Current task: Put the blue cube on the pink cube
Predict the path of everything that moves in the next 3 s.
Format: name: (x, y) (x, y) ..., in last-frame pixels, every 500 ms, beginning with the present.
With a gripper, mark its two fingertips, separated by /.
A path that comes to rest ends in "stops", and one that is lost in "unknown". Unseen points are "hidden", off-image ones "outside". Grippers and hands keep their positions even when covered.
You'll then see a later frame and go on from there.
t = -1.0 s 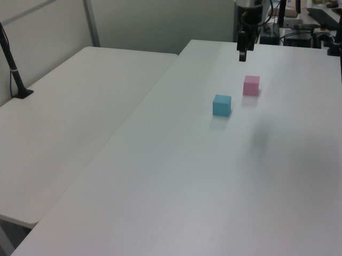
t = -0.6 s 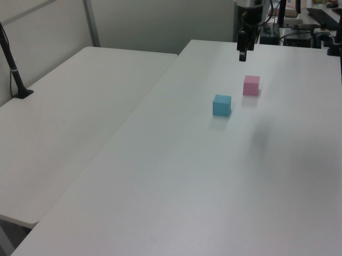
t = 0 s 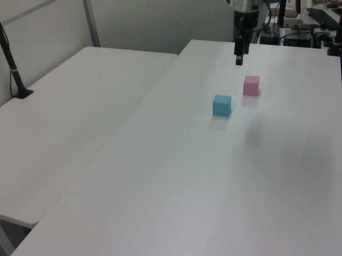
blue cube: (222, 106) (222, 106) (222, 106) (230, 93) (245, 70) (253, 72) (253, 72)
gripper: (246, 54)/(240, 64) (232, 83)/(227, 94) (228, 95)/(222, 107) (228, 89)/(225, 97) (248, 67)/(246, 74) (256, 65)/(254, 74) (252, 47)/(245, 58)

